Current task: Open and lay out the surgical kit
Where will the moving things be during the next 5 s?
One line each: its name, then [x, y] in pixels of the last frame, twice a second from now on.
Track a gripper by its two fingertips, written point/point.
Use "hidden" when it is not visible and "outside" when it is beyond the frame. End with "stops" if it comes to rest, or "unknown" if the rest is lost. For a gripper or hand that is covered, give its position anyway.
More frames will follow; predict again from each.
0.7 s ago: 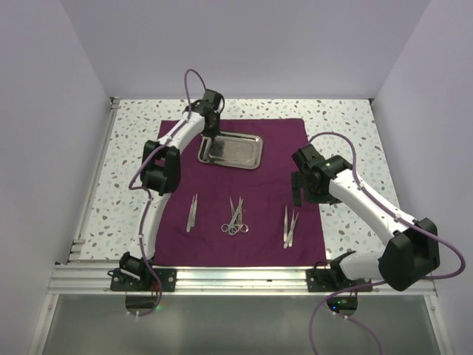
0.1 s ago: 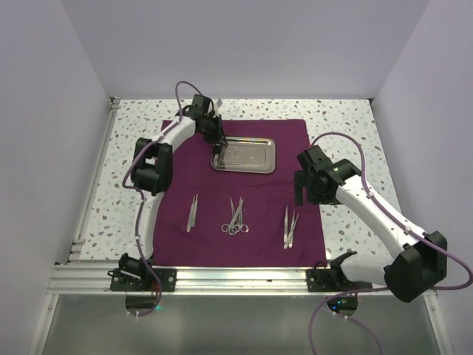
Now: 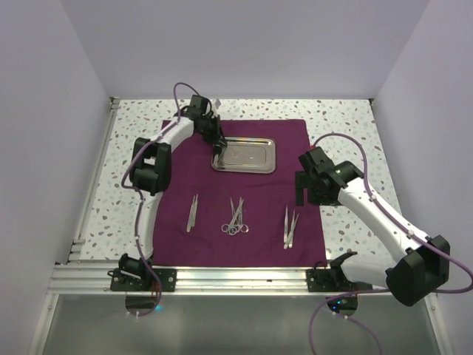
slim metal scalpel handle: [220, 154] [220, 154] [222, 156] [231, 166] [231, 166] [231, 166] [231, 166] [231, 166] hidden hidden [192, 212]
robot's left gripper: [227, 144]/[227, 144] [223, 141]/[223, 141] [215, 150]/[223, 150] [215, 164]/[223, 165] [217, 165]/[224, 167] [218, 166]/[225, 168] [223, 167]/[223, 167] [222, 166]/[223, 166] [214, 152]/[215, 152] [191, 195]/[192, 195] [184, 213]/[197, 213]

